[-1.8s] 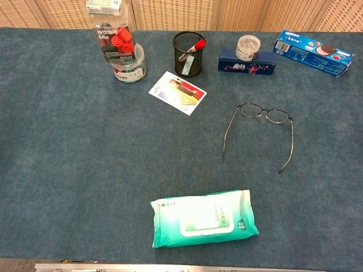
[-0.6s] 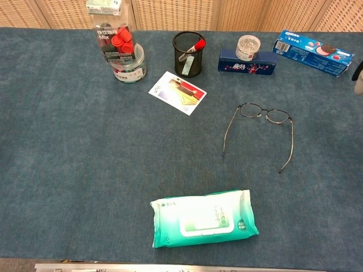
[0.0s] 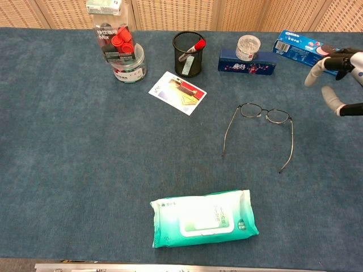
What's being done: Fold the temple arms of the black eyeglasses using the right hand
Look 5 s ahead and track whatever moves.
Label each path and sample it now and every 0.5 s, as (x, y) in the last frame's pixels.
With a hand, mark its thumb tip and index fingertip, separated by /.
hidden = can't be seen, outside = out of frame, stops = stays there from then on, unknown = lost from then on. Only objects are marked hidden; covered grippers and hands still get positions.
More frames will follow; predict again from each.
black eyeglasses: (261, 127) (261, 127) (261, 127) (261, 127) (261, 127) (261, 127) (264, 124) (268, 113) (268, 109) (268, 105) (269, 103)
right robot hand: (325, 88)/(307, 84) (305, 97)/(287, 93) (285, 106)/(267, 103) (279, 116)/(263, 112) (274, 122)/(259, 120) (272, 122)/(258, 119) (277, 117)/(261, 115) (284, 111)/(269, 109) (296, 97)/(279, 92) (306, 87)/(287, 82) (330, 68)/(309, 53)

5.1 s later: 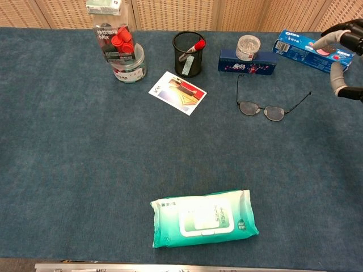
black eyeglasses: (269, 103) (269, 103) (269, 103) (269, 103) (268, 102) (266, 102) (264, 102) (263, 102) (262, 104) (261, 107) (261, 108)
right robot hand: (336, 64)/(314, 47) (344, 60)/(336, 18) (330, 70)/(323, 28) (323, 75)/(317, 36) (314, 77)/(307, 39) (302, 78)/(295, 41) (295, 79)/(286, 44) (289, 81)/(280, 47) (283, 85)/(274, 50) (279, 91)/(273, 52) (277, 94)/(271, 54)

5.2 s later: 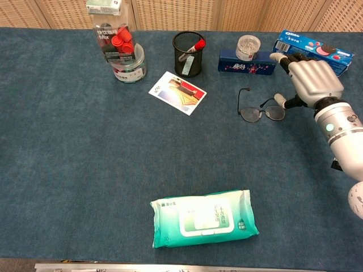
black eyeglasses: (260, 108) (261, 109) (268, 111) (272, 113) (277, 115) stops
right robot hand: (277, 96)/(271, 56) (275, 100)/(269, 60) (276, 105)/(269, 62) (277, 109)/(271, 66) (281, 111)/(273, 68) (282, 100)/(276, 46) (276, 91)/(270, 24) (250, 87)/(240, 23) (247, 89)/(236, 30) (256, 89)/(246, 35) (267, 86)/(258, 36)

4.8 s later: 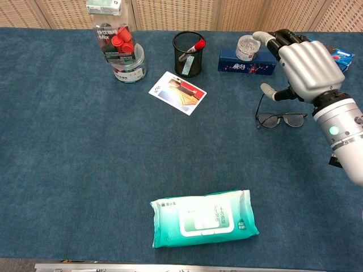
right robot hand: (263, 86)/(254, 35) (274, 86)/(265, 38) (285, 82)/(277, 40) (294, 83)/(284, 46) (299, 86)/(288, 51) (298, 95)/(290, 52) (303, 97)/(295, 53) (301, 101)/(292, 57) (300, 106)/(290, 65) (301, 110)/(290, 70) (301, 111)/(291, 69)

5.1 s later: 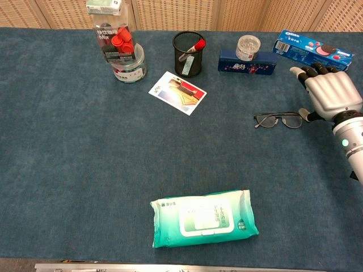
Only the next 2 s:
right robot hand: (301, 110)/(291, 69) (310, 99)/(302, 52) outside outside outside

